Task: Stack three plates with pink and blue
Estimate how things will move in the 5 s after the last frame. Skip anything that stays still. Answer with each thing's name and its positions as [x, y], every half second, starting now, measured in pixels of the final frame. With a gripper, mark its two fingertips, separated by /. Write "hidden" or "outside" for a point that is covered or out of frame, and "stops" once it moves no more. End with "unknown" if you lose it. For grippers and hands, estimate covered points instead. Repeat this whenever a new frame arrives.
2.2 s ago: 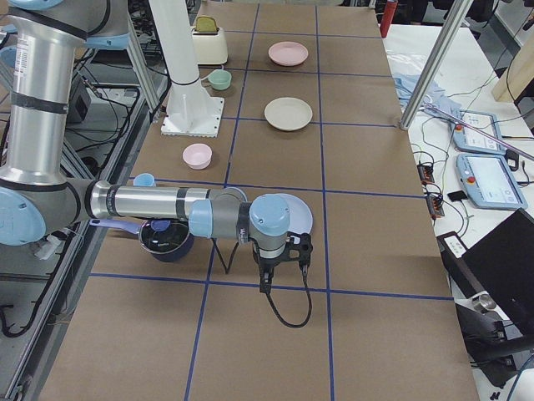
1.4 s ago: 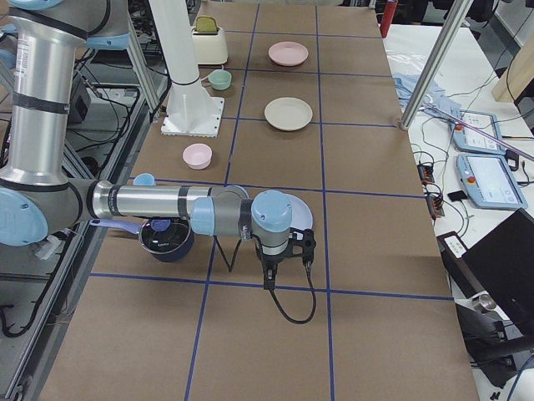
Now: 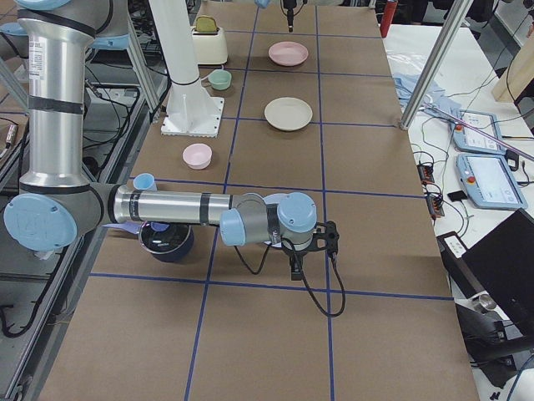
pink plate: [288, 53] [288, 53] [287, 54] [284, 55] [284, 48] [287, 40] [293, 42] [295, 53] [293, 76] [292, 98] [289, 110]
blue plate: [282, 221] [282, 221] [282, 221] [282, 221] [282, 221] [282, 221] [282, 221] [283, 214] [284, 201] [286, 188] [292, 170]
robot's left gripper: [292, 27]/[292, 32] [288, 34]/[288, 40] [286, 41]/[285, 46] [285, 46]/[284, 48] [281, 41]/[281, 41] [287, 30]/[287, 30] [293, 30]/[293, 30] [294, 42]/[295, 42] [289, 69]/[289, 69] [288, 88]/[288, 88] [284, 90]/[286, 92]
robot's right gripper: [295, 244]/[296, 273] [299, 231]/[299, 258] [293, 223]/[293, 248] [289, 222]/[289, 246] [286, 223]/[287, 247] [281, 233]/[282, 255] [277, 241]/[278, 258] [277, 244]/[278, 248] [281, 226]/[281, 228] [287, 210]/[287, 212] [293, 193]/[293, 194]

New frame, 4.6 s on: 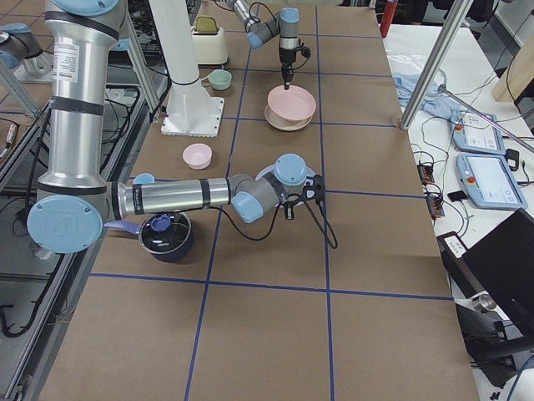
blue plate: [286, 185] [294, 165] [297, 137] [296, 112] [292, 101] [290, 108] stops
robot's left gripper: [287, 90]/[287, 90] [285, 88]/[288, 90] [300, 66]/[304, 70] [310, 46]/[312, 52] [313, 32]/[312, 40] [312, 32]/[312, 39] [313, 29]/[312, 37] [318, 10]/[314, 19] outside outside outside
robot's right gripper: [288, 207]/[288, 208] [295, 188]/[295, 189] [300, 157]/[300, 158] [294, 125]/[294, 126] [286, 117]/[286, 118] [288, 115]/[287, 120] [303, 118]/[300, 134] [305, 154]/[310, 171] [294, 201]/[303, 223] [286, 227]/[293, 254] [285, 239]/[288, 267]

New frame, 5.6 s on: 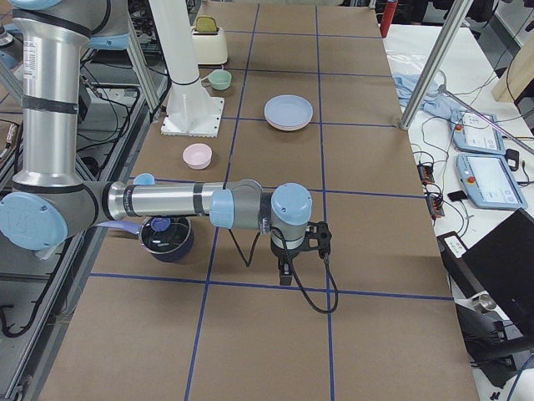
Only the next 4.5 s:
robot's right gripper: [283, 249]/[284, 279] [279, 259]/[278, 290] [275, 264]/[273, 295] [278, 262]/[276, 293] stops

